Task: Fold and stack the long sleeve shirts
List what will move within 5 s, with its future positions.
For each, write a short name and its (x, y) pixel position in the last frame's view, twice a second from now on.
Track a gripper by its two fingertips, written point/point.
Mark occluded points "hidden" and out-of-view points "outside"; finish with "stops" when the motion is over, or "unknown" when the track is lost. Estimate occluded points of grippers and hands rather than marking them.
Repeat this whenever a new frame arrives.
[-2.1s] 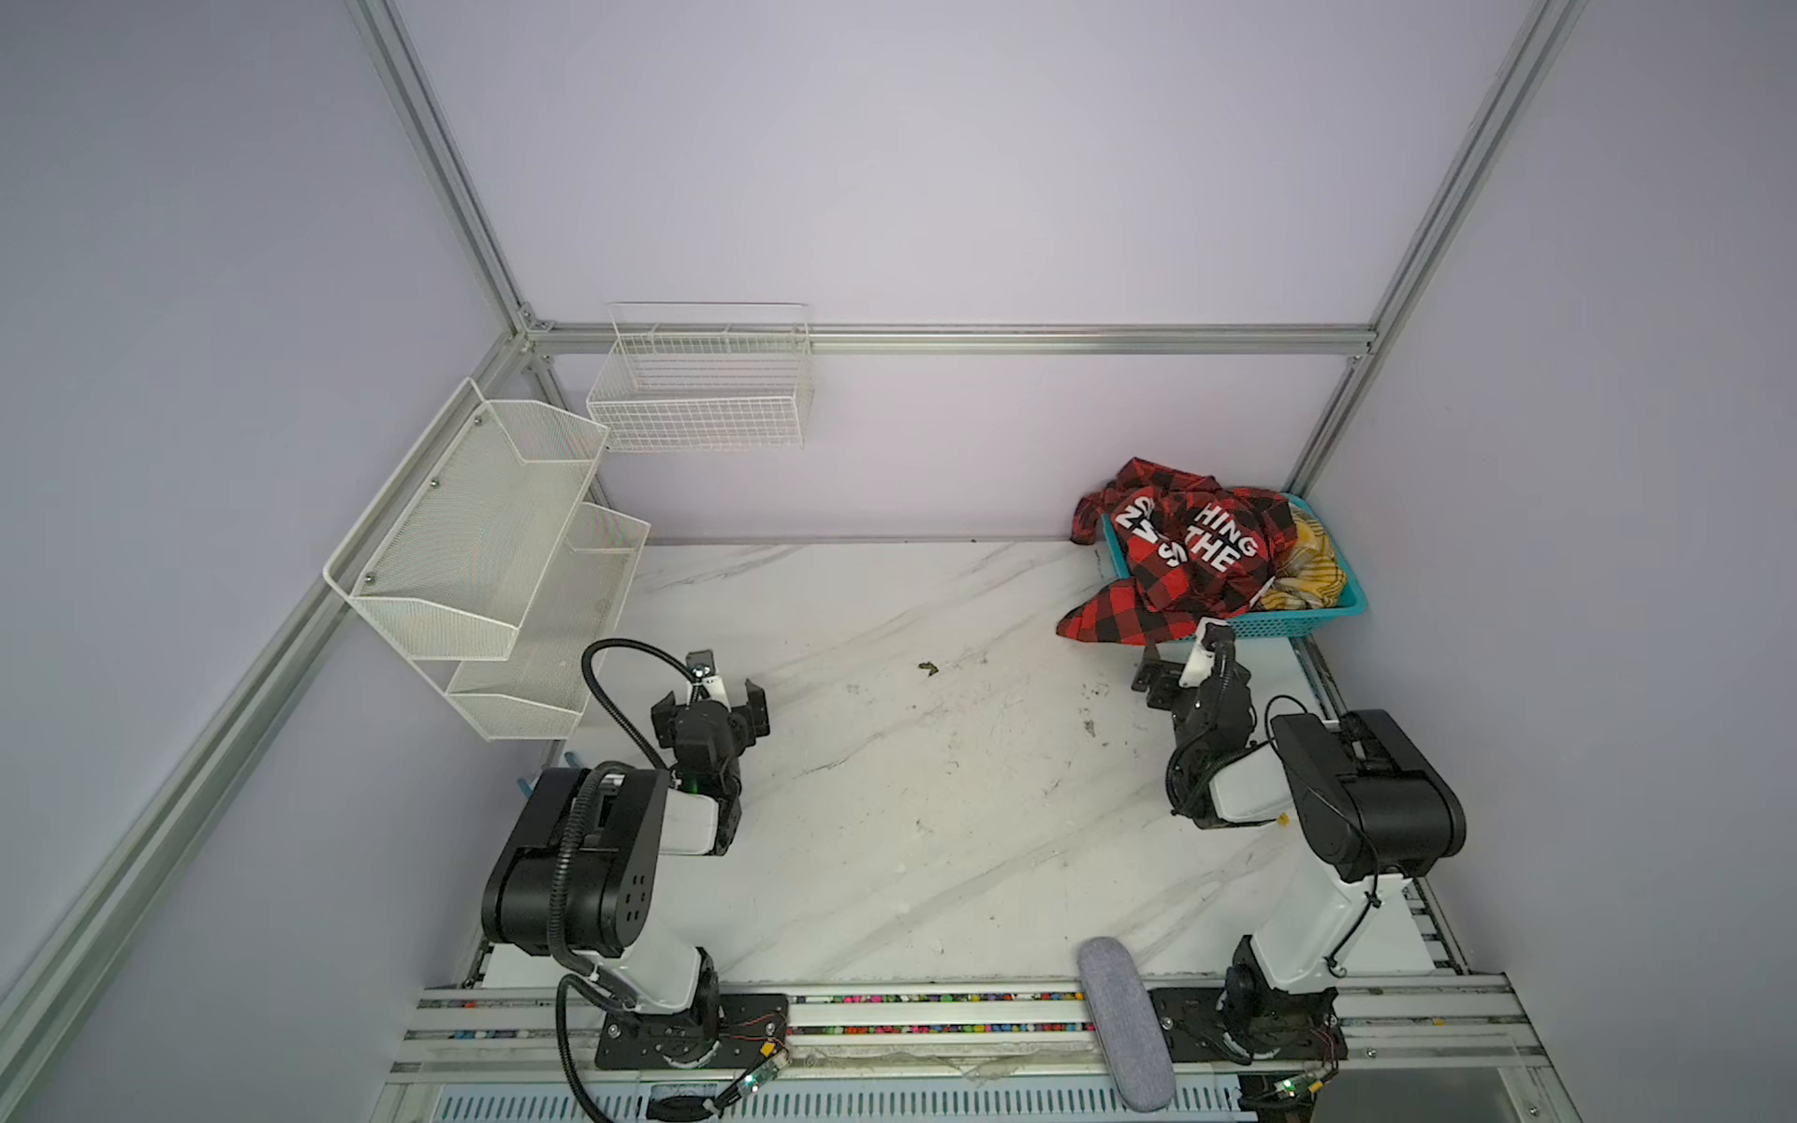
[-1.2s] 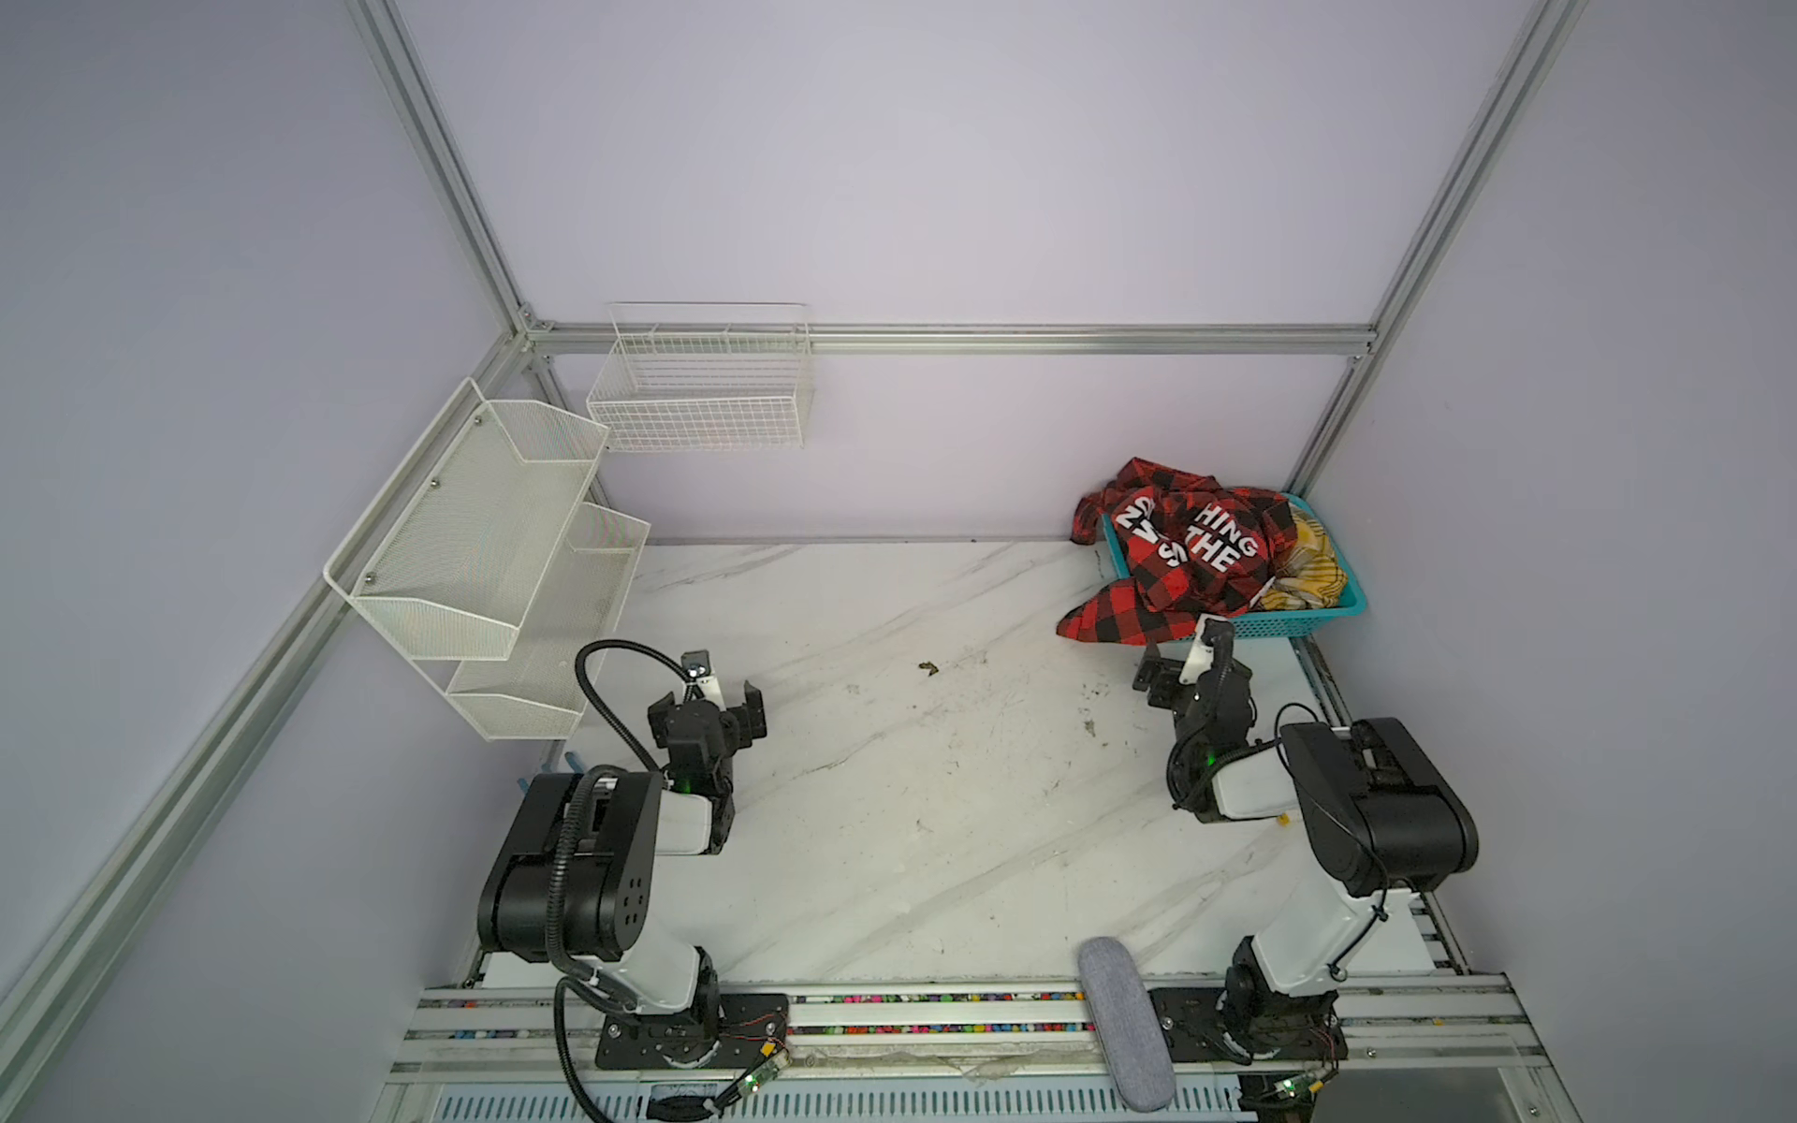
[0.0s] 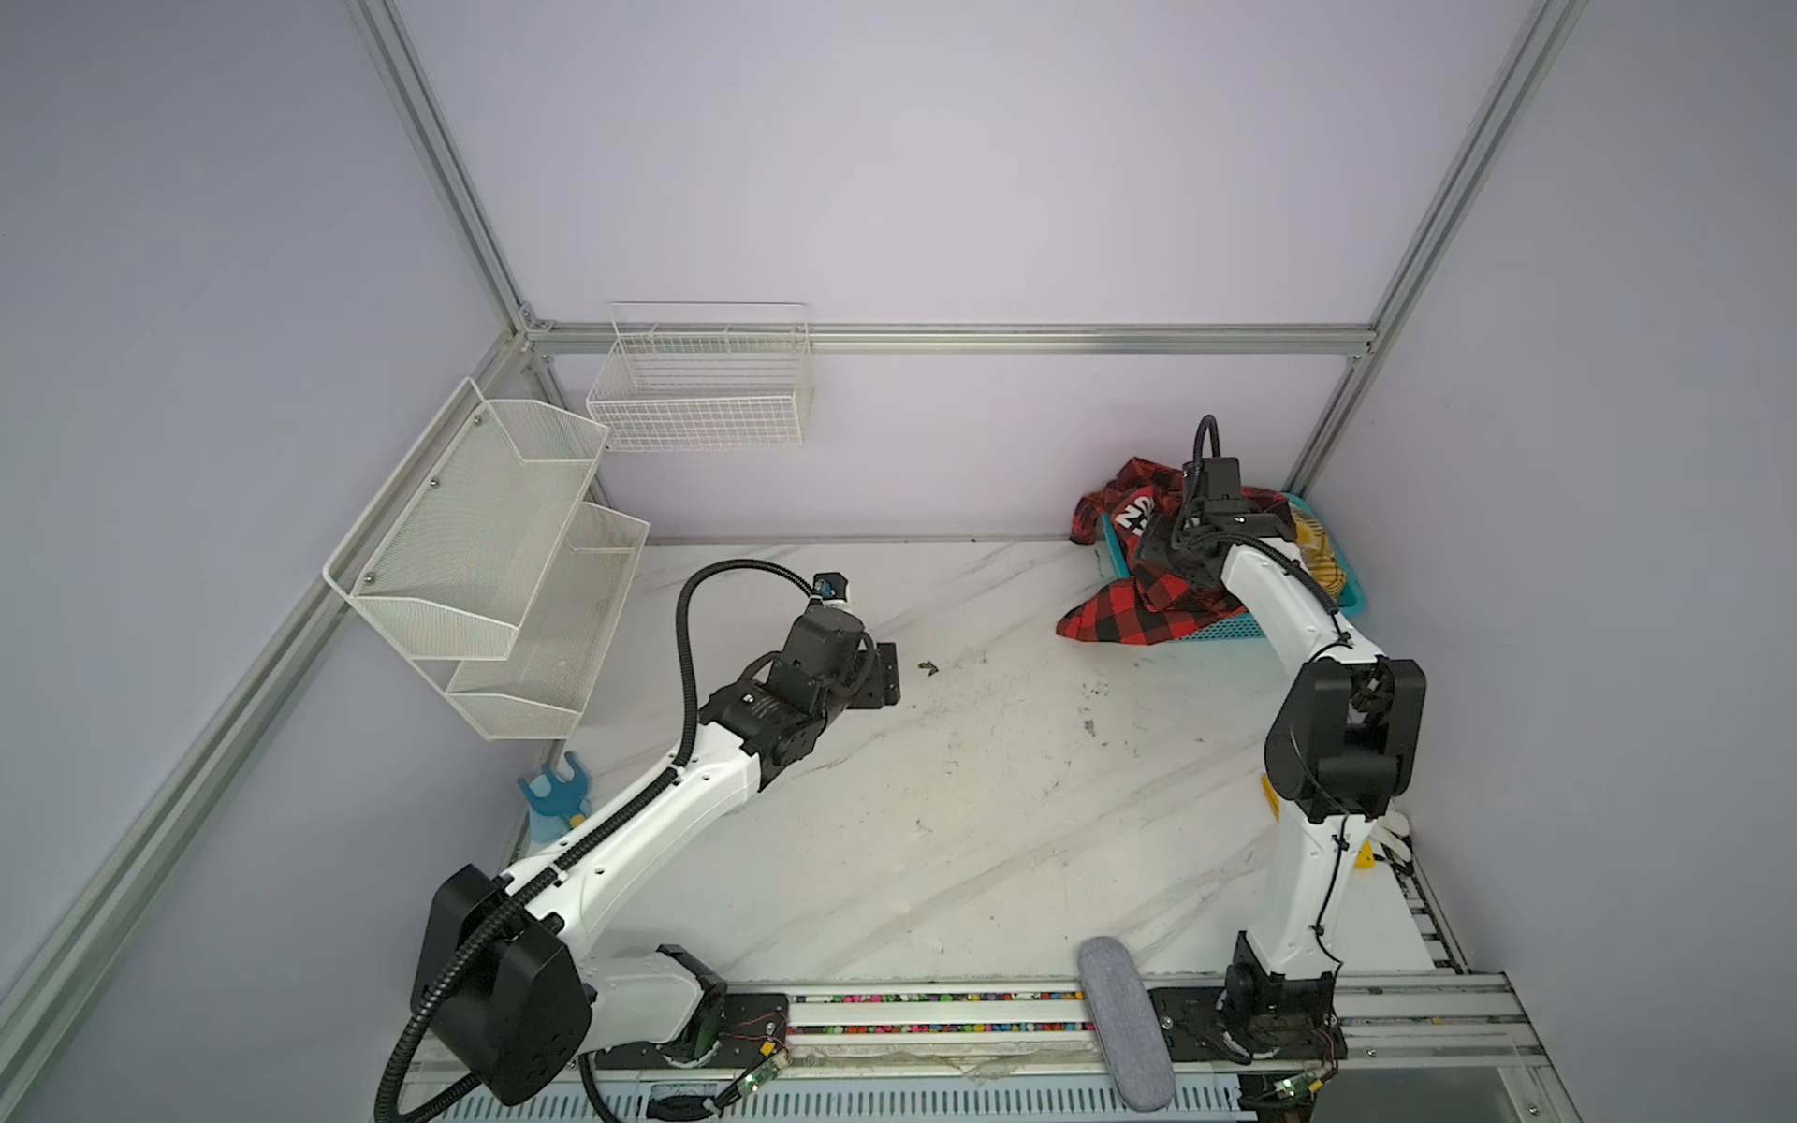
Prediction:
red and black plaid shirt: (1171, 550) (1144, 563) (990, 636) (808, 746) (787, 790) (810, 778) (828, 777) (828, 775) (828, 774) (827, 769) (825, 750)
robot's left gripper: (836, 657)/(895, 656) (823, 647)/(884, 643) (760, 639)/(824, 620) (730, 693)/(791, 660) (713, 778)/(770, 731) (704, 806)/(756, 756) (784, 756)/(784, 755) (715, 780)/(751, 740) (733, 809)/(751, 786) (757, 626)/(758, 625) (817, 535)/(818, 534)
robot's right gripper: (1143, 545)/(1184, 562) (1129, 540)/(1129, 540) (893, 539)/(893, 539) (868, 635)/(920, 628) (843, 762)/(891, 744) (905, 728)/(933, 727) (938, 703)/(971, 703) (827, 720)/(890, 697) (820, 725)/(886, 698) (793, 736)/(857, 702) (821, 631)/(892, 608)

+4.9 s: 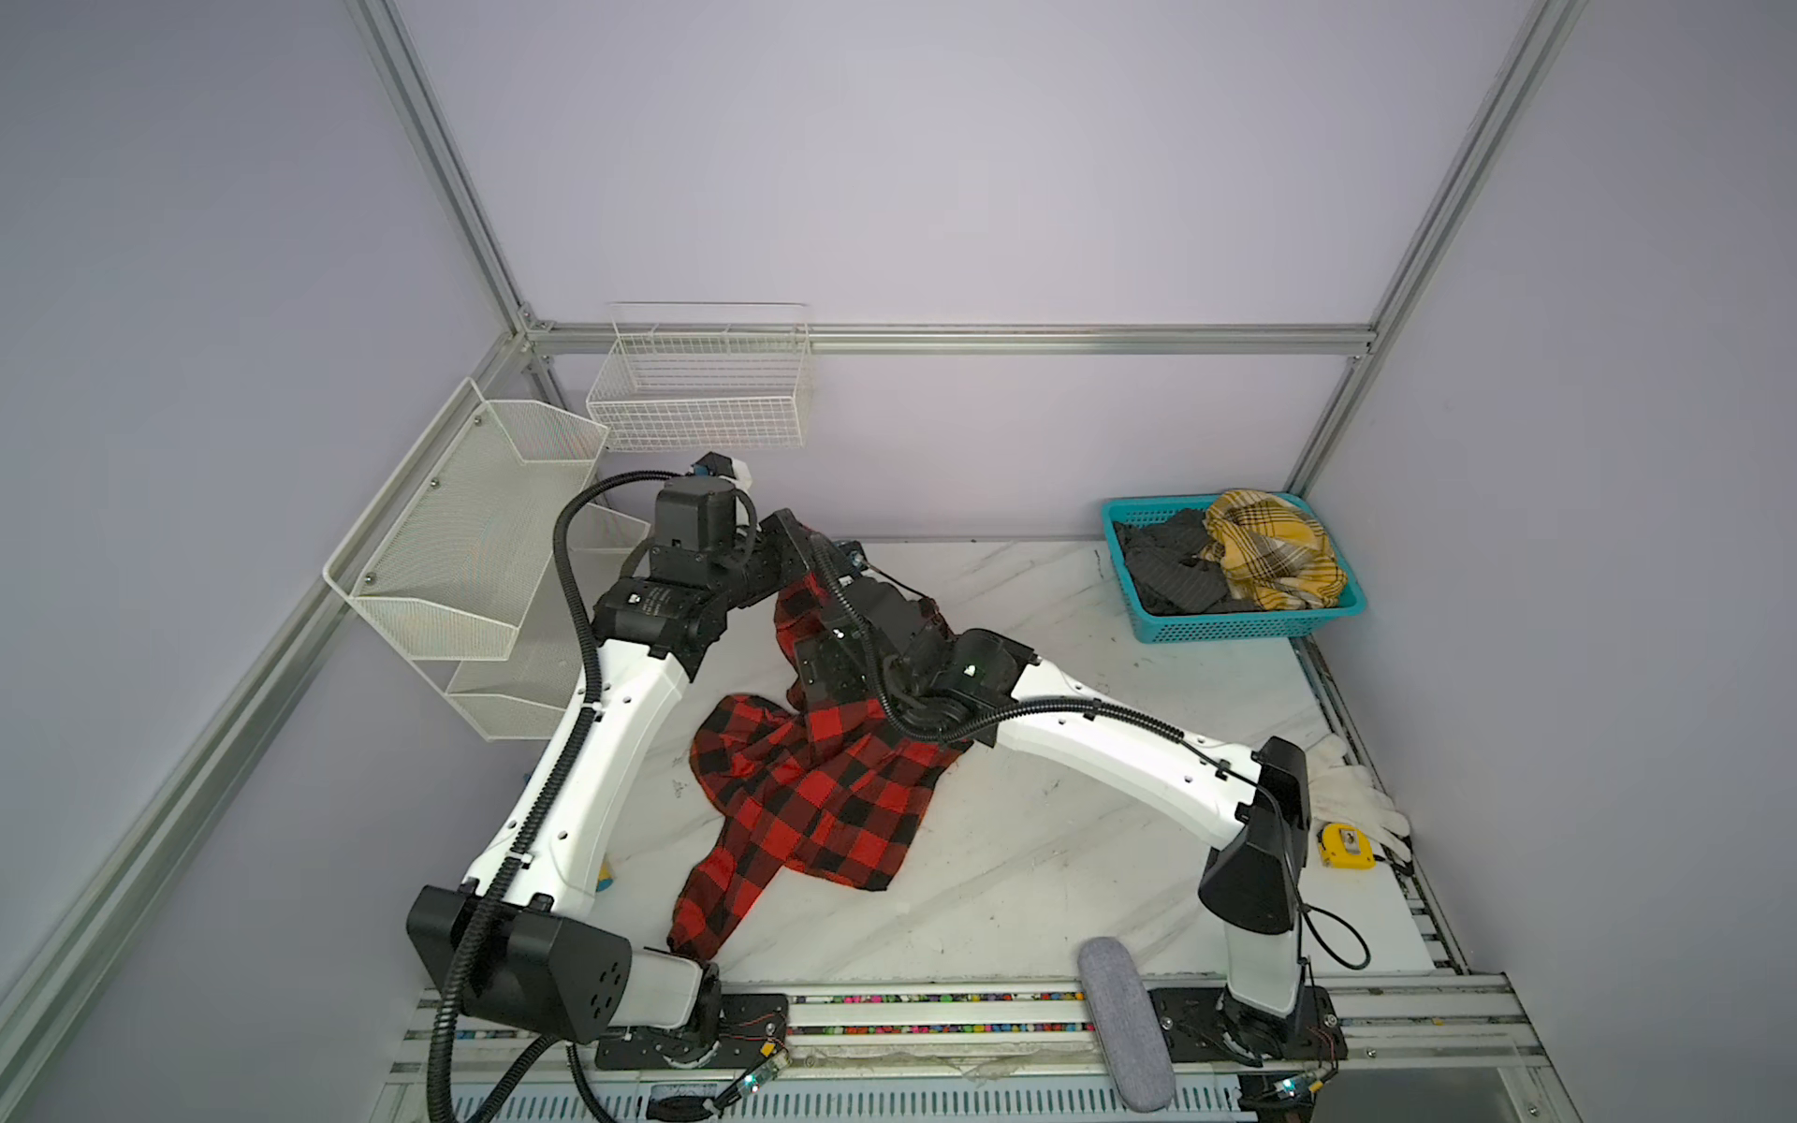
red and black plaid shirt: (823, 755) (834, 730) (840, 733) (910, 736) (907, 743) (917, 733) (922, 733) (912, 718) (859, 622) (879, 649) (870, 651)
robot's left gripper: (810, 538)/(811, 538) (848, 500)/(849, 500) (883, 518)/(893, 512) (822, 660)/(875, 639) (778, 779)/(842, 756) (788, 765)/(848, 740) (807, 775)/(825, 768) (800, 751)/(800, 751) (685, 539)/(686, 539) (772, 767)/(829, 745) (736, 785)/(792, 746)
robot's right gripper: (802, 649)/(874, 622) (824, 580)/(900, 563) (925, 581)/(926, 581) (1099, 630)/(1099, 630) (1072, 641)/(1072, 641) (1076, 583)/(1076, 583) (1072, 576)/(1072, 576) (1071, 575)/(1071, 575) (986, 448)/(987, 448) (1092, 642)/(1130, 660) (986, 666)/(1028, 686)

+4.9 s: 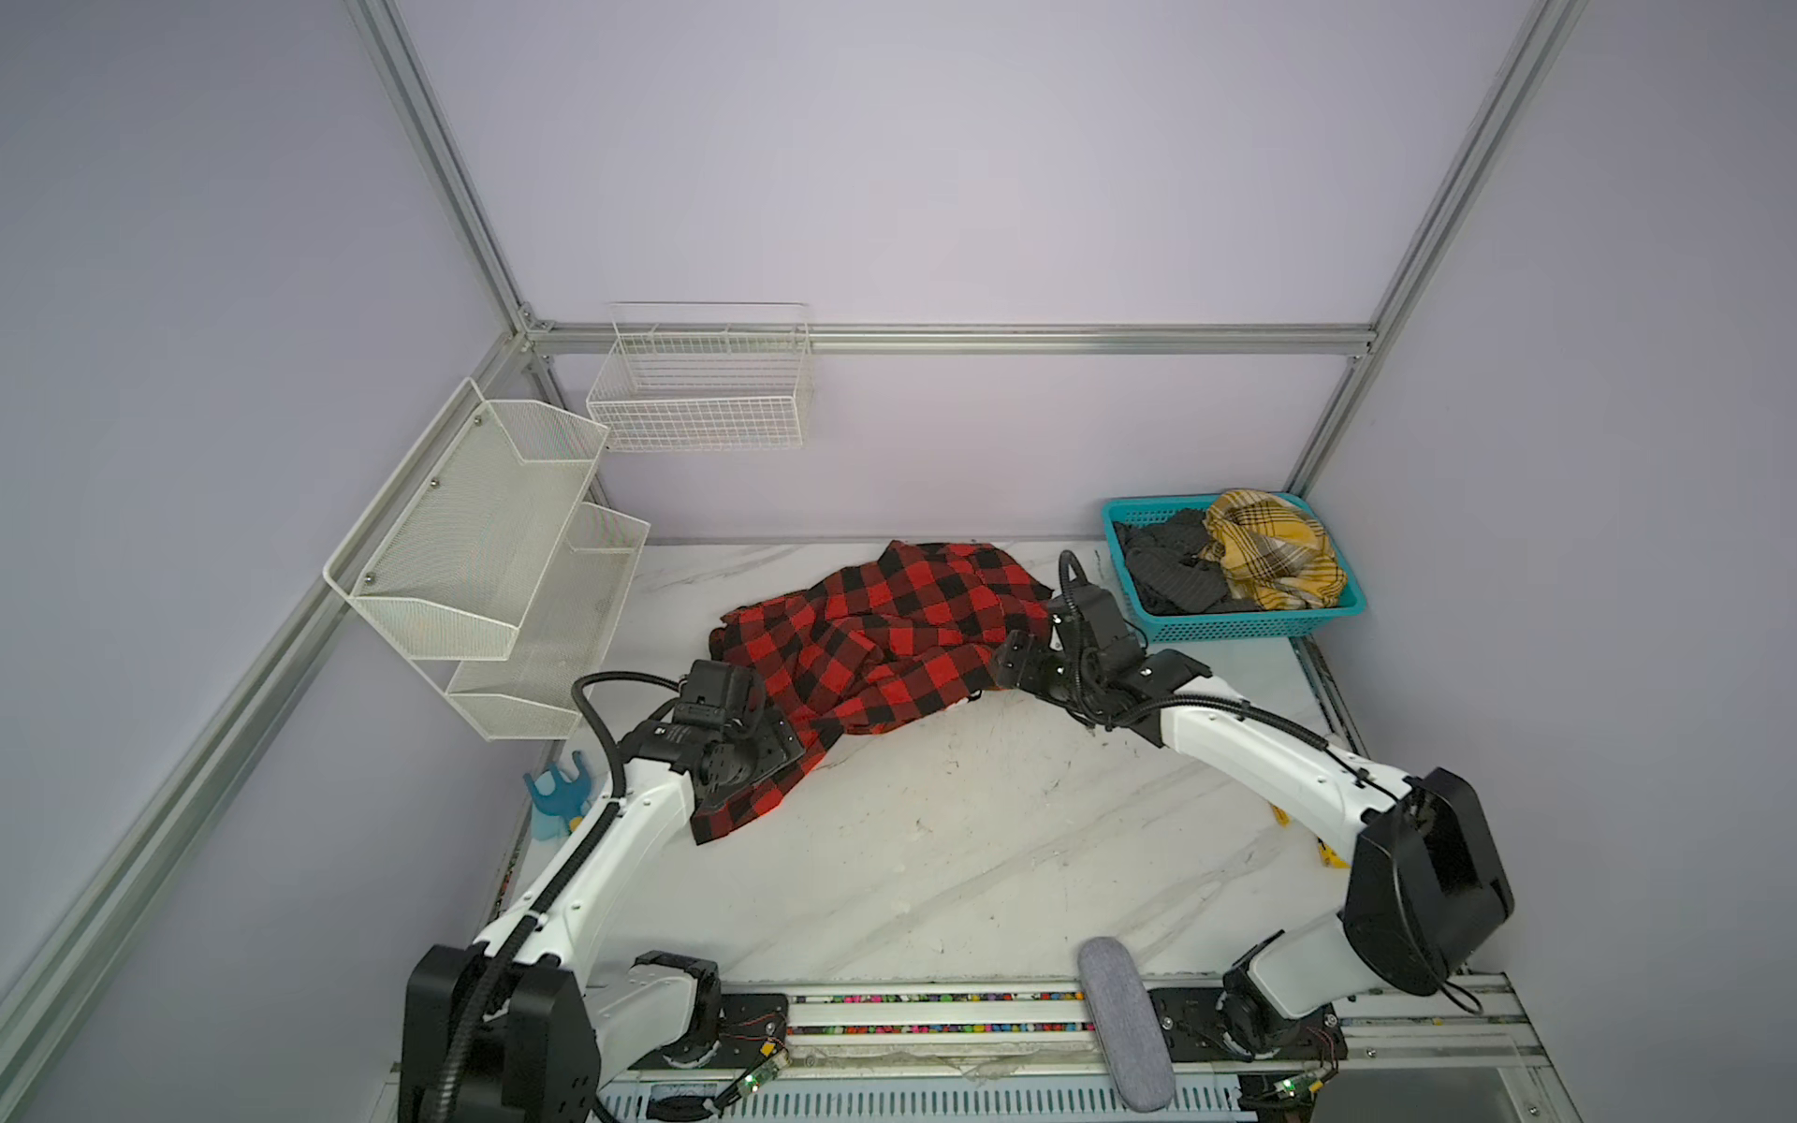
red and black plaid shirt: (870, 651) (870, 651) (870, 651) (878, 648) (885, 641) (872, 631) (868, 627) (897, 644) (919, 661) stops
robot's left gripper: (735, 778)/(791, 740) (724, 788)/(783, 743) (686, 824)/(728, 776) (716, 779)/(716, 778) (715, 621)/(716, 620) (753, 522)/(753, 521) (759, 499)/(759, 499) (910, 479)/(910, 479) (874, 602)/(938, 585) (755, 801)/(819, 767) (781, 780)/(794, 772)
robot's right gripper: (997, 658)/(1043, 676) (945, 678)/(984, 702) (943, 672)/(978, 696) (1043, 634)/(1074, 666) (1025, 637)/(1051, 667) (1019, 628)/(1037, 656) (1027, 643)/(1027, 644) (1077, 721)/(1077, 721) (1090, 711)/(1093, 714) (1032, 706)/(1077, 715) (1014, 716)/(1054, 718)

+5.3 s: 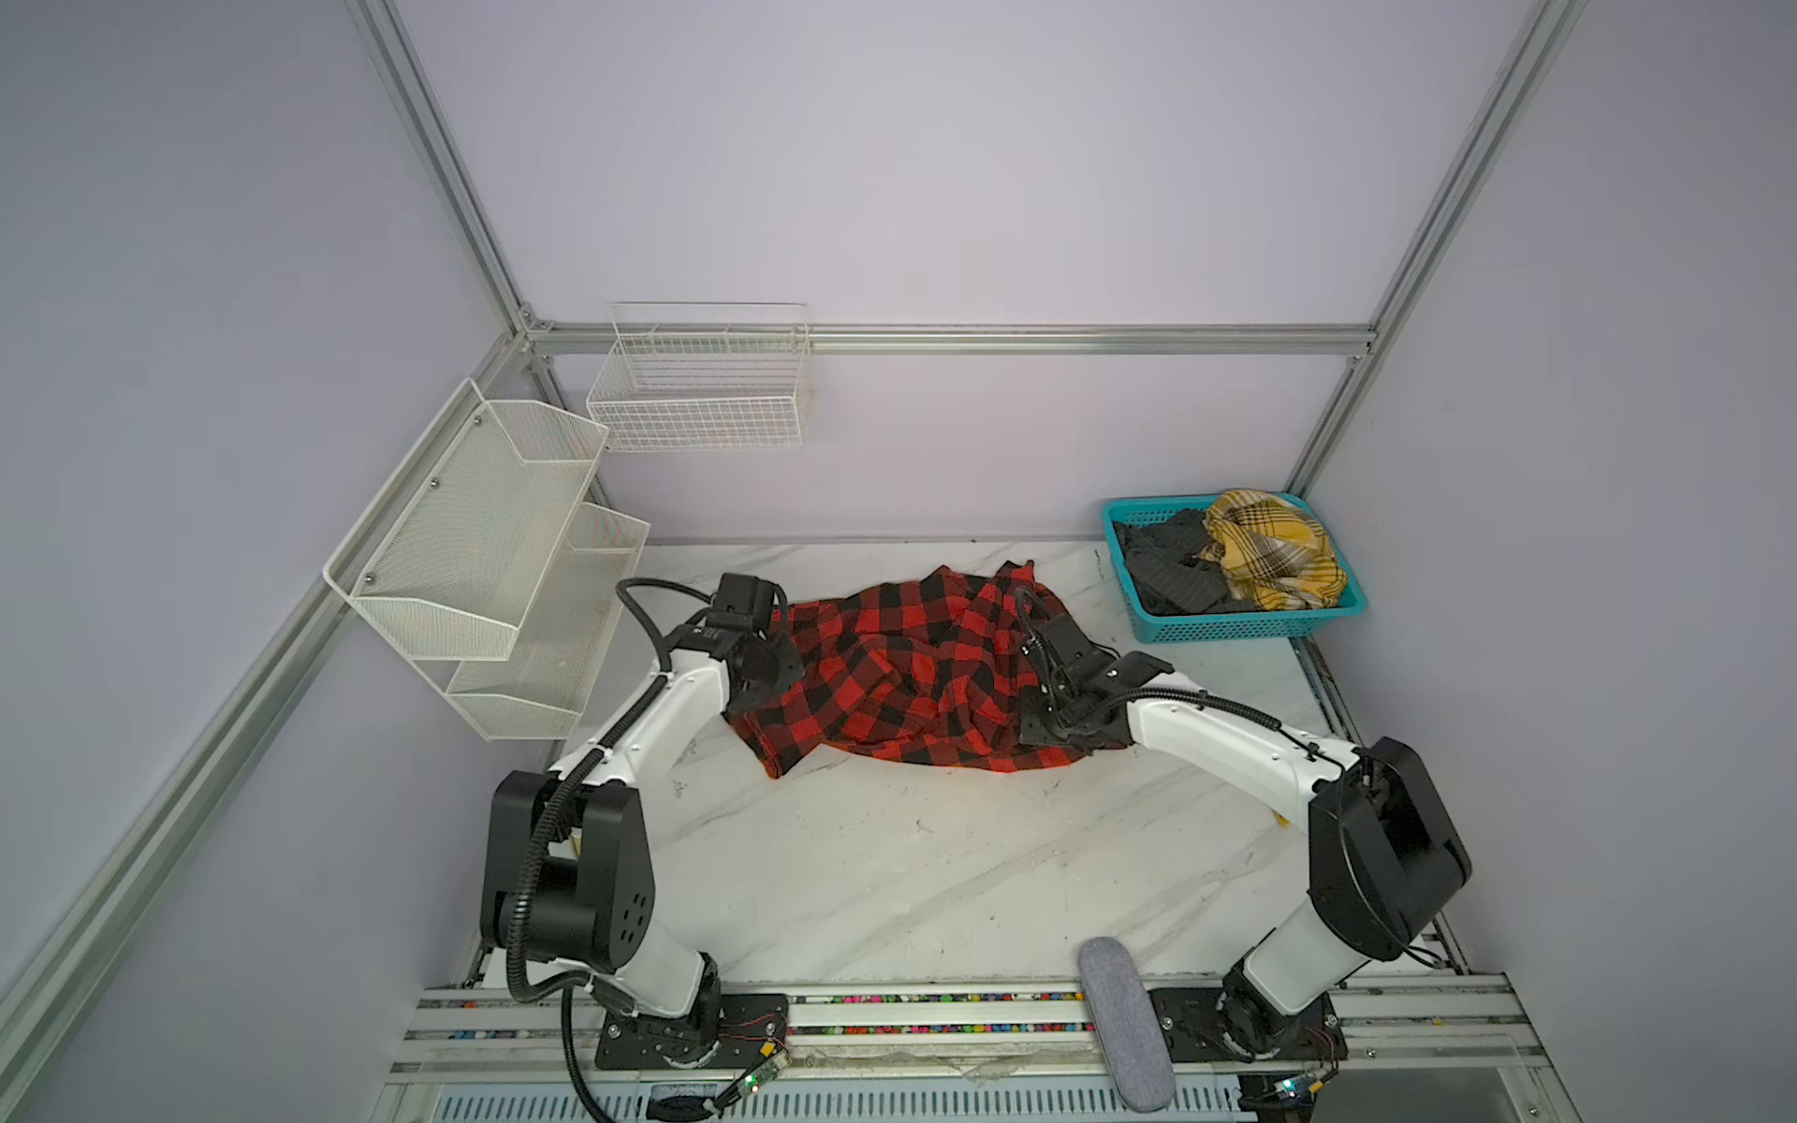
robot's left gripper: (779, 679)/(780, 679) (778, 707)/(832, 686) (792, 741)/(847, 735) (806, 630)/(809, 631) (768, 604)/(820, 605) (684, 748)/(729, 710) (723, 686)/(734, 675) (689, 657)/(728, 628) (733, 728)/(756, 704) (745, 705)/(757, 692) (738, 672)/(739, 672)
robot's right gripper: (1022, 723)/(1051, 726) (1013, 718)/(1056, 723) (1007, 725)/(1050, 731) (1035, 752)/(1076, 762) (1036, 738)/(1076, 748) (1023, 705)/(1063, 712) (1013, 710)/(1052, 716) (1014, 707)/(1052, 714) (1009, 709)/(1045, 716) (1003, 708)/(1051, 717) (972, 726)/(1013, 726)

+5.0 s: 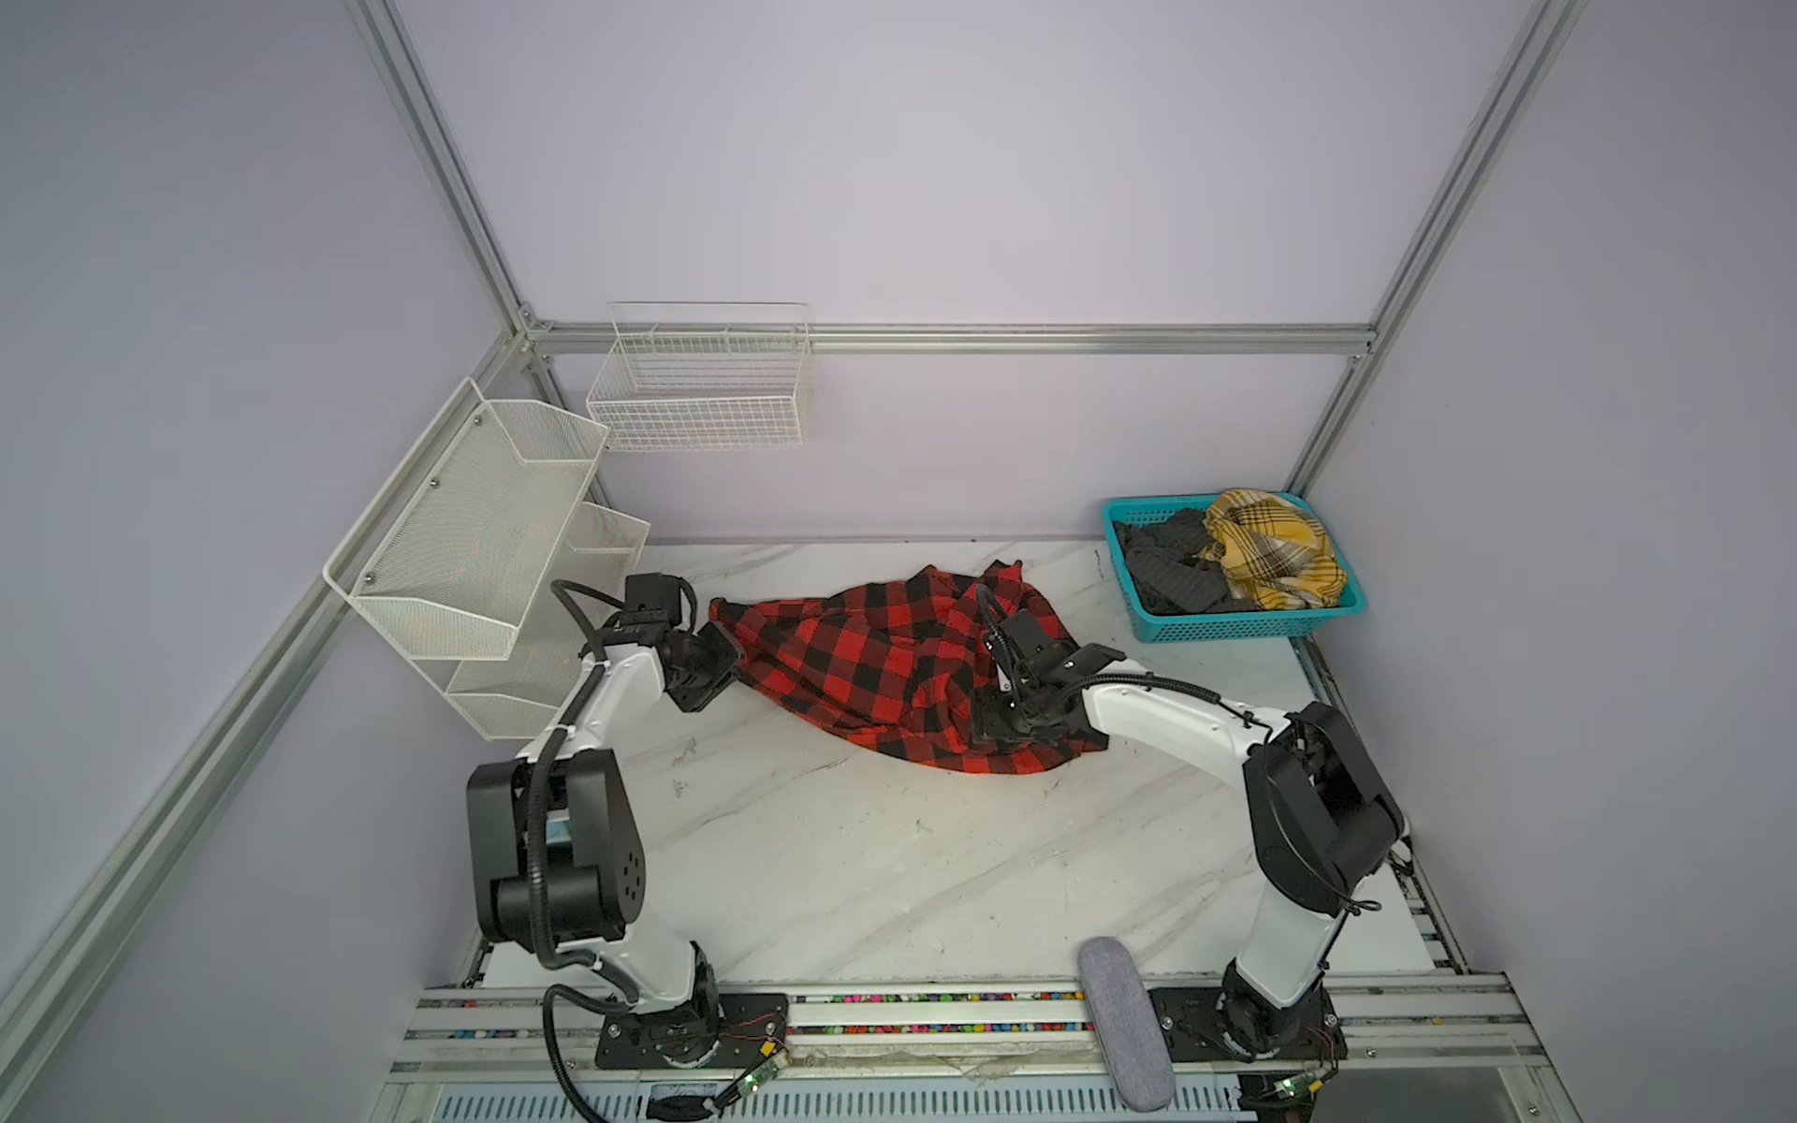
red and black plaid shirt: (915, 668) (904, 679) (904, 679) (904, 679) (901, 677) (888, 668) (890, 668) (888, 668) (887, 668) (887, 668) (894, 618)
robot's left gripper: (738, 672)/(739, 672) (735, 707)/(735, 706) (727, 719)/(727, 719) (721, 718)/(722, 718) (719, 721)/(720, 720) (700, 703)/(728, 683) (712, 754)/(750, 713) (728, 773)/(753, 728) (723, 772)/(735, 751) (716, 760)/(730, 736) (723, 725)/(723, 724)
robot's right gripper: (972, 726)/(1013, 726) (1008, 729)/(1063, 723) (1014, 764)/(1062, 749) (1013, 740)/(1051, 726) (1017, 724)/(1018, 723) (1028, 612)/(1028, 612) (1026, 660)/(1026, 660) (1023, 662)/(1023, 662) (1025, 662)/(1025, 662) (1026, 660)/(1026, 660) (1040, 640)/(1040, 640)

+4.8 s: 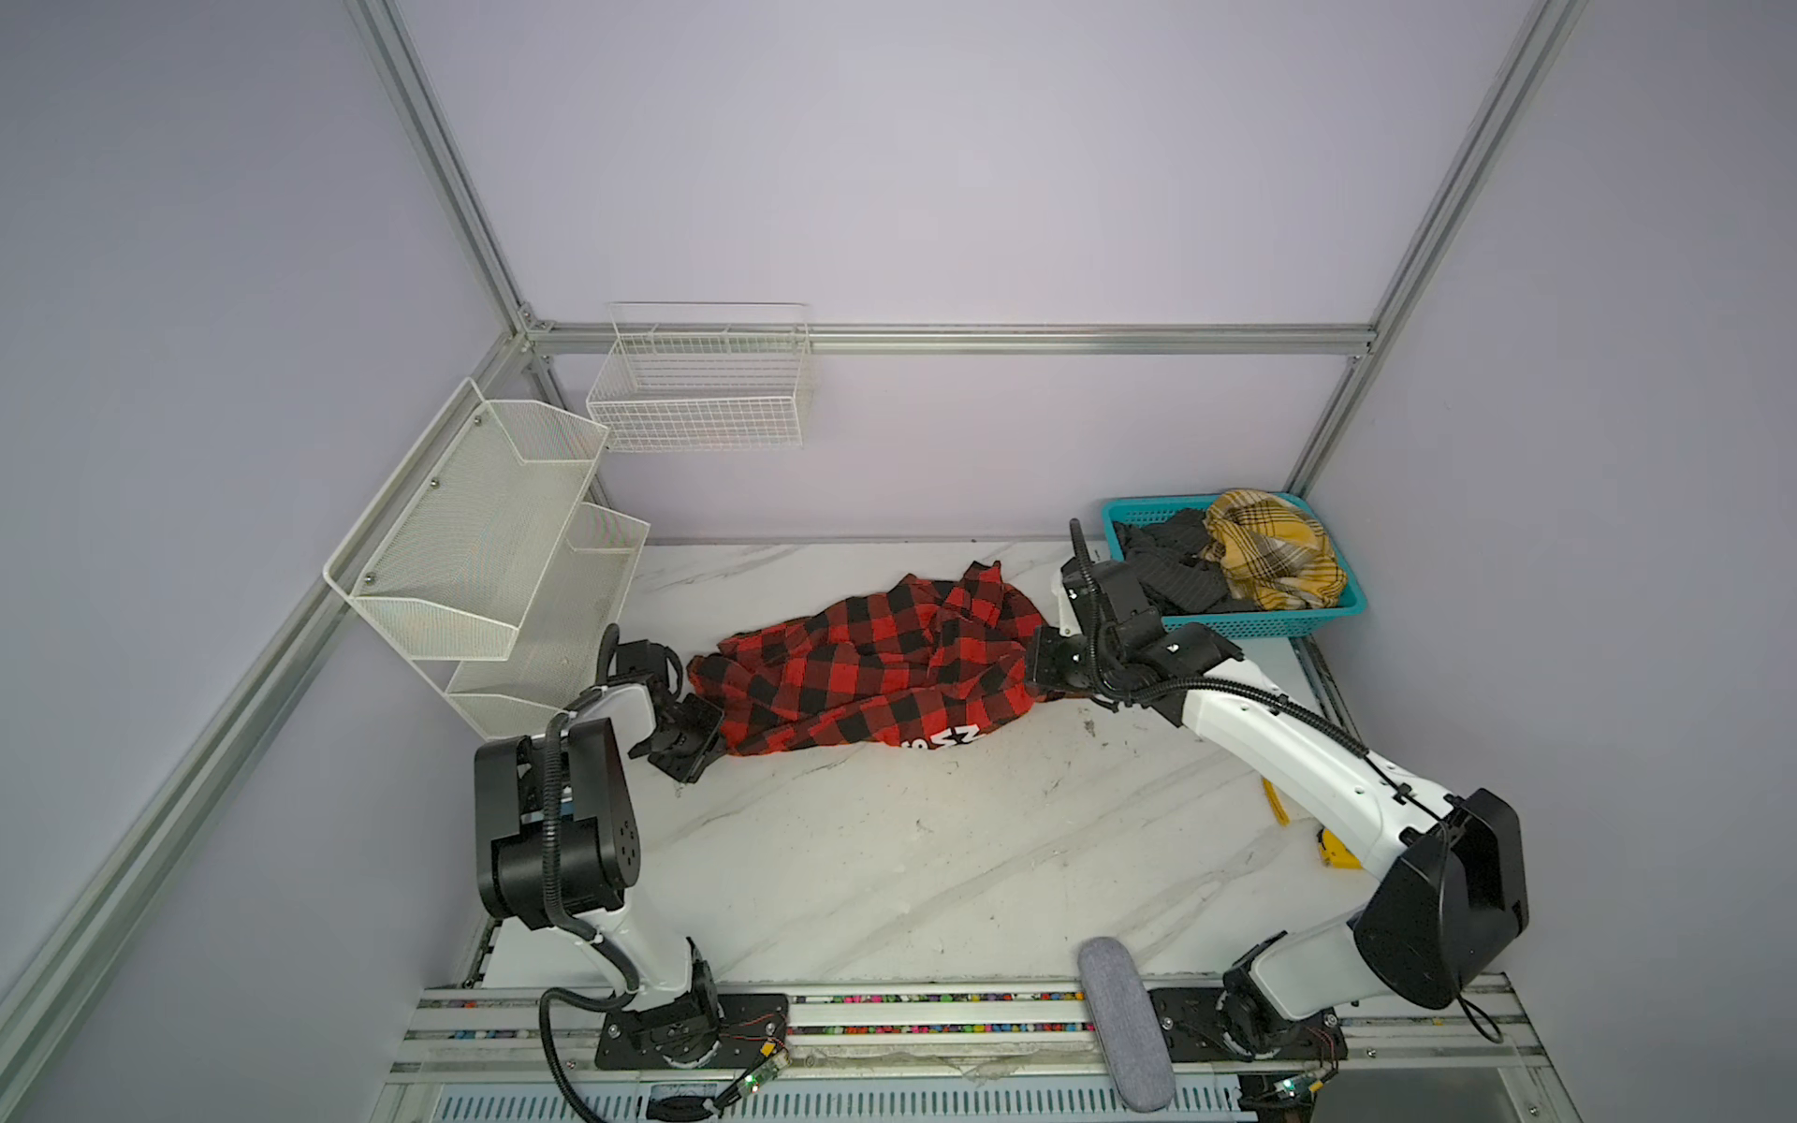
red and black plaid shirt: (887, 668) (904, 542) (919, 565) (916, 681) (897, 632) (904, 636) (920, 703) stops
robot's left gripper: (723, 749)/(724, 748) (686, 469)/(686, 468) (700, 652)/(700, 651) (733, 805)/(734, 805) (730, 687)/(730, 686) (689, 585)/(689, 584) (743, 825)/(743, 824) (739, 754)/(740, 753) (746, 744)/(758, 732) (751, 692)/(767, 679) (791, 751)/(792, 751)
robot's right gripper: (1026, 660)/(1026, 660) (1102, 420)/(1102, 420) (1118, 598)/(1118, 598) (1112, 758)/(1112, 758) (1065, 576)/(1065, 576) (1132, 515)/(1132, 515) (1128, 764)/(1128, 764) (1114, 705)/(1114, 705) (1091, 688)/(1093, 688) (1053, 612)/(1091, 623) (955, 600)/(992, 601)

